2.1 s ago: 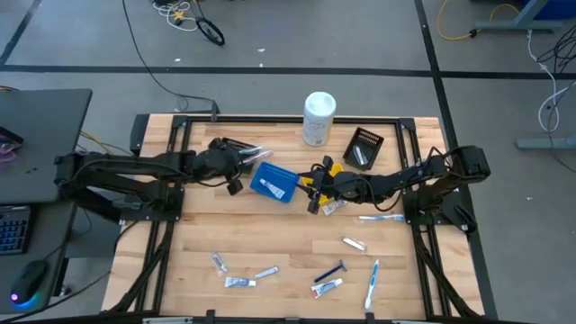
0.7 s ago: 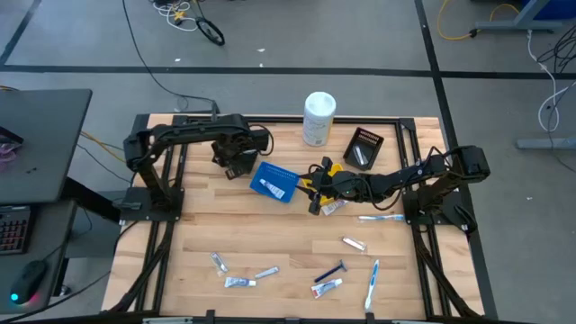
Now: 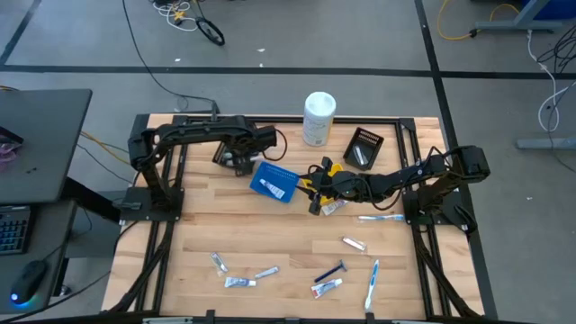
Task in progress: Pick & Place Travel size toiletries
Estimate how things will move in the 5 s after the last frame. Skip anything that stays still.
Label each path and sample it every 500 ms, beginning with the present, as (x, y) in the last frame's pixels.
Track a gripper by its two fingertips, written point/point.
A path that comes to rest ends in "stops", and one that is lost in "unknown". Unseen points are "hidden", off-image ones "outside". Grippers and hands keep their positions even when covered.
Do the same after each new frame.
blue and white toothpaste tube: (239, 283) (239, 283) (239, 283) (239, 283) (239, 283) (240, 282) (240, 282) (240, 281) (250, 251) (267, 202) (271, 185)
robot's left gripper: (238, 150)/(240, 158) (242, 151)/(243, 159) (246, 168)/(247, 175) (251, 200)/(250, 207) (256, 245)/(252, 253) (259, 271)/(253, 283) (248, 273)/(244, 286) (245, 274)/(243, 285) (251, 268)/(251, 272) (271, 199)/(272, 202) (271, 173)/(272, 178)
robot's right gripper: (296, 186)/(298, 177) (299, 190)/(301, 181) (298, 201)/(300, 192) (306, 220)/(306, 212) (300, 208)/(301, 199) (301, 215)/(302, 207) stops

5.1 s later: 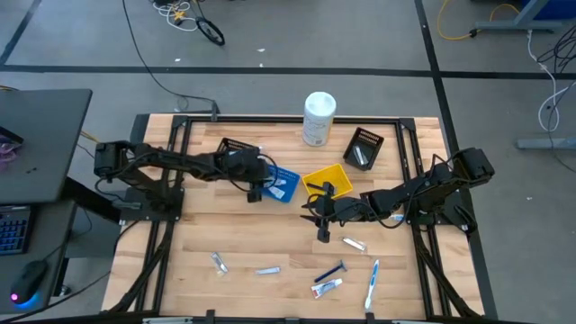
dark blue razor: (331, 271) (331, 271) (331, 271) (331, 271) (331, 269) (327, 262) (313, 231) (317, 181) (323, 183) stops
robot's right gripper: (301, 216)/(302, 207) (301, 227)/(300, 217) (322, 267)/(319, 256) (333, 276)/(331, 265) (335, 271)/(334, 263) (331, 263)/(331, 262) (313, 230)/(313, 228) (320, 178)/(321, 176) (327, 187)/(328, 184) (318, 190)/(318, 183) (324, 207)/(326, 200)

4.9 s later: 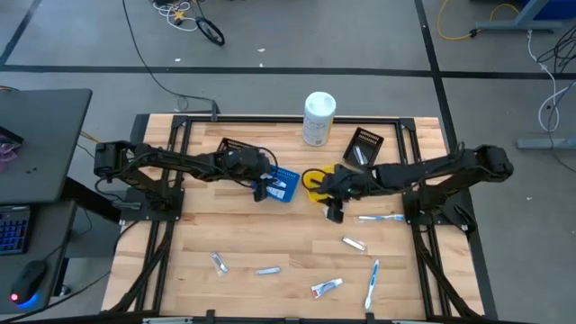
small silver item in clear wrapper: (354, 244) (354, 244) hidden hidden hidden hidden hidden hidden hidden hidden (359, 154)
robot's right gripper: (318, 202)/(320, 194) (345, 230)/(347, 223) (350, 242)/(352, 235) (350, 245)/(352, 237) (348, 240)/(349, 237) (342, 175)/(343, 171) (356, 151)/(358, 148) (355, 150)/(359, 144) (346, 154)/(350, 147) (316, 154)/(321, 148) (297, 181)/(300, 173)

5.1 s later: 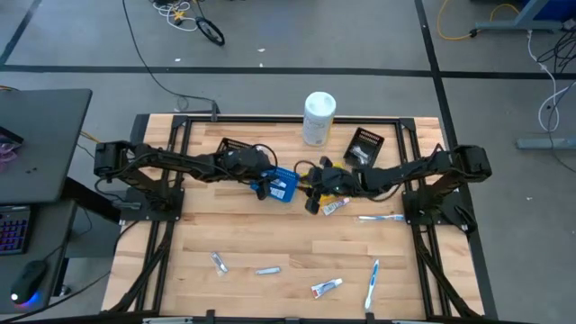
blue and white wrapped toothbrush: (381, 218) (381, 218) (381, 218) (381, 218) (381, 218) (381, 218) (381, 218) (381, 218) (381, 218) (377, 222) (354, 209)
robot's left gripper: (276, 170)/(279, 179) (278, 181)/(280, 190) (279, 182)/(280, 192) (279, 185)/(280, 195) (279, 186)/(280, 196) (283, 185)/(283, 195) stops
robot's right gripper: (296, 186)/(299, 179) (301, 195)/(304, 187) (302, 195)/(305, 188) (303, 188)/(306, 181) (317, 217)/(318, 210) (364, 212)/(366, 204) (373, 217)/(375, 209) (375, 220)/(377, 213) (375, 223)/(376, 216) (372, 218)/(372, 214) (338, 230)/(338, 229)

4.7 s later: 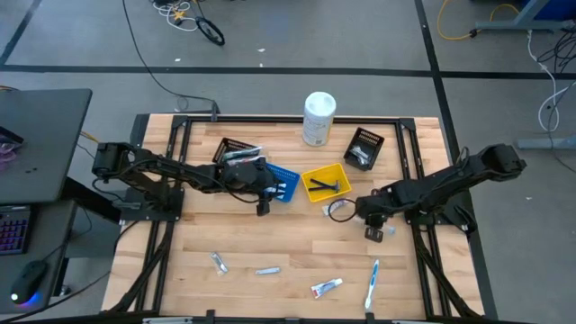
blue and white wrapped toothbrush: (373, 224) (340, 198) (313, 177) (306, 176) (300, 172) (294, 171) (292, 171) (291, 169) (283, 163) (261, 156) (246, 154)
robot's left gripper: (284, 183)/(285, 193) (285, 183)/(287, 193) (292, 171)/(294, 181) (294, 164)/(296, 174) (295, 167)/(296, 177) (295, 167)/(296, 177) (295, 168)/(296, 175) (295, 170)/(295, 172) (287, 165)/(287, 166) (256, 156)/(256, 158) (241, 149)/(241, 151)
robot's right gripper: (366, 224)/(366, 222) (318, 216)/(317, 215) (308, 168)/(308, 167) (302, 170)/(302, 168) (297, 170)/(297, 168) (292, 167)/(293, 165) (290, 169)/(290, 167) (290, 167)/(291, 163) (295, 167)/(297, 160) (300, 169)/(302, 162) (300, 168)/(302, 161)

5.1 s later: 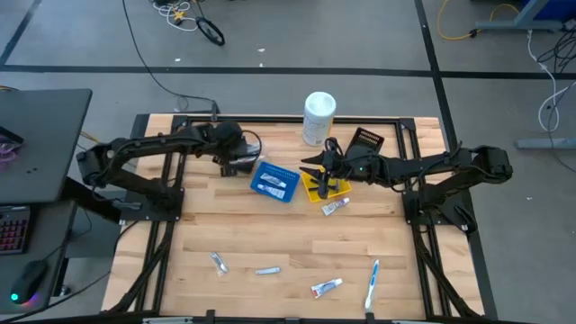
red, white and blue toothpaste tube: (326, 288) (326, 288) (326, 288) (326, 288) (326, 288) (326, 288) (326, 288) (326, 287) (328, 283) (317, 256) (298, 214)
robot's left gripper: (240, 152)/(240, 155) (236, 151)/(237, 155) (238, 145)/(239, 153) (250, 146)/(252, 154) (276, 166)/(277, 174) (280, 189)/(279, 198) (278, 193)/(278, 202) (277, 197)/(277, 206) (276, 204)/(275, 213) (276, 202)/(276, 211) (276, 196)/(277, 204)
robot's right gripper: (300, 168)/(302, 161) (300, 168)/(302, 161) (300, 168)/(302, 161) (300, 168)/(302, 161) (301, 169)/(302, 162) (299, 187)/(299, 180) (313, 260)/(308, 247) (327, 291)/(323, 278) (336, 284)/(333, 271) (325, 270)/(324, 265) (302, 205)/(304, 201)

